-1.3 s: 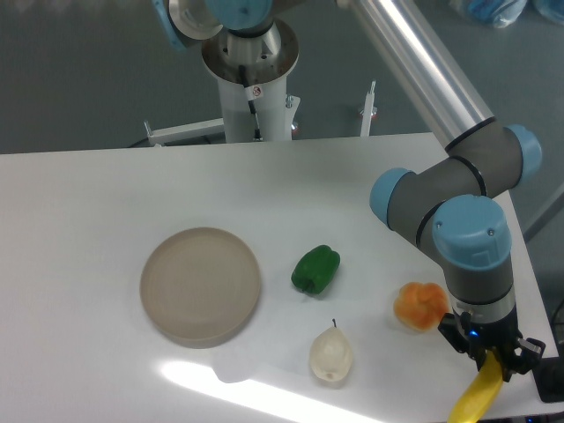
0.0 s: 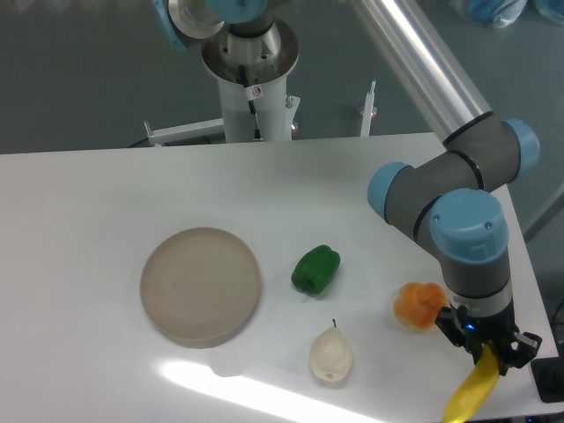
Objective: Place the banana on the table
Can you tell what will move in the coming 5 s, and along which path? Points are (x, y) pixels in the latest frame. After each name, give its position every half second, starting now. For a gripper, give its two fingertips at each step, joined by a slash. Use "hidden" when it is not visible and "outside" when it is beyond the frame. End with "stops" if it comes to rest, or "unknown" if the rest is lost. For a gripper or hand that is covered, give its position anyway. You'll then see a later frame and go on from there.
yellow banana: (478, 372) (455, 300) (434, 226) (412, 180) (400, 197) (391, 211) (388, 214) stops
gripper: (508, 372)/(483, 364) (483, 311)/(461, 302) (449, 222)/(430, 213) (432, 187)/(417, 177) (405, 199)/(390, 191) (406, 217)/(391, 208) (402, 218)/(387, 209) (403, 219)/(386, 209) (421, 223)/(385, 204) (447, 257)/(401, 236) (470, 282)/(421, 259)

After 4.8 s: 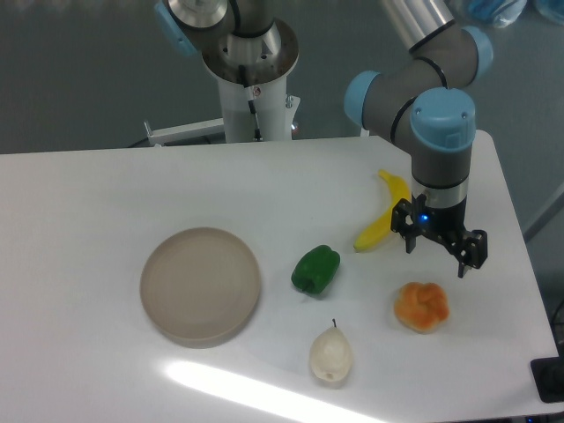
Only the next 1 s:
gripper: (461, 273)/(412, 250) (475, 289)/(425, 265) (476, 294)/(427, 270)

